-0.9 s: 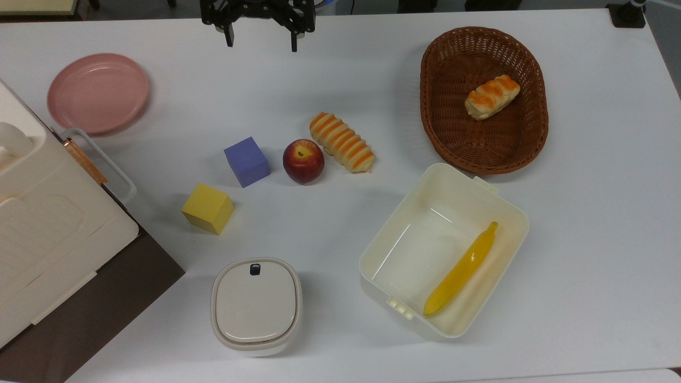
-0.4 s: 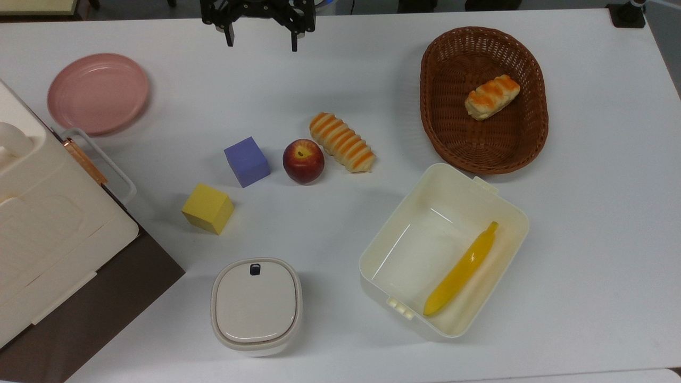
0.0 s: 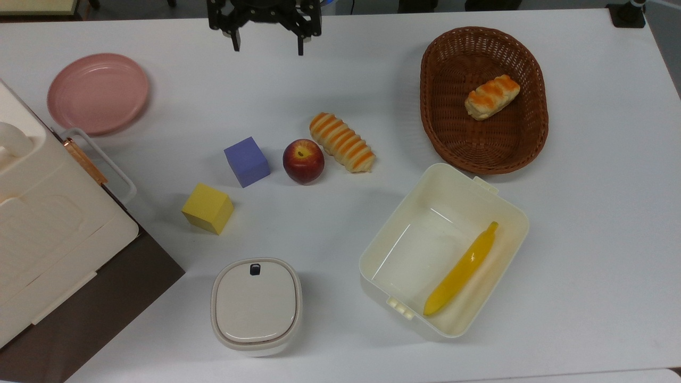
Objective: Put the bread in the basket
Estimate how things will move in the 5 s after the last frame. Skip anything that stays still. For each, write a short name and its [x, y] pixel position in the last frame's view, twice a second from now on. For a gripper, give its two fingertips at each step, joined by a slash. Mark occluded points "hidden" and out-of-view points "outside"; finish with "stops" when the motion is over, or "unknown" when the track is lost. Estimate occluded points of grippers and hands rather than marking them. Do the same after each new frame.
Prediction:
long striped bread: [343, 141] [343, 141] [343, 141] [343, 141] [343, 141] [343, 141] [343, 138] [401, 108] [466, 77] [496, 71] [494, 90]
gripper: [240, 47]/[298, 50] [290, 78]/[344, 76] [319, 98]/[367, 85] [325, 123]/[365, 102] [331, 145]/[368, 124] [333, 156]/[367, 137] [339, 151]/[359, 141] [390, 122]/[412, 111] [474, 89]/[494, 76] [493, 74]/[521, 67] [484, 76]/[528, 68]

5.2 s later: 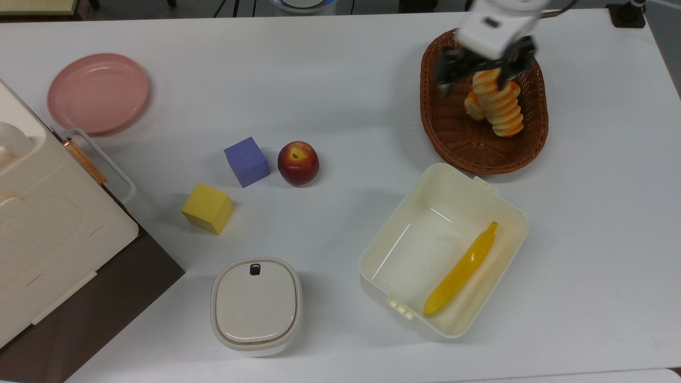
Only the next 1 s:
gripper: [445, 94]/[494, 88] [297, 81]/[353, 82] [231, 29]/[290, 34]

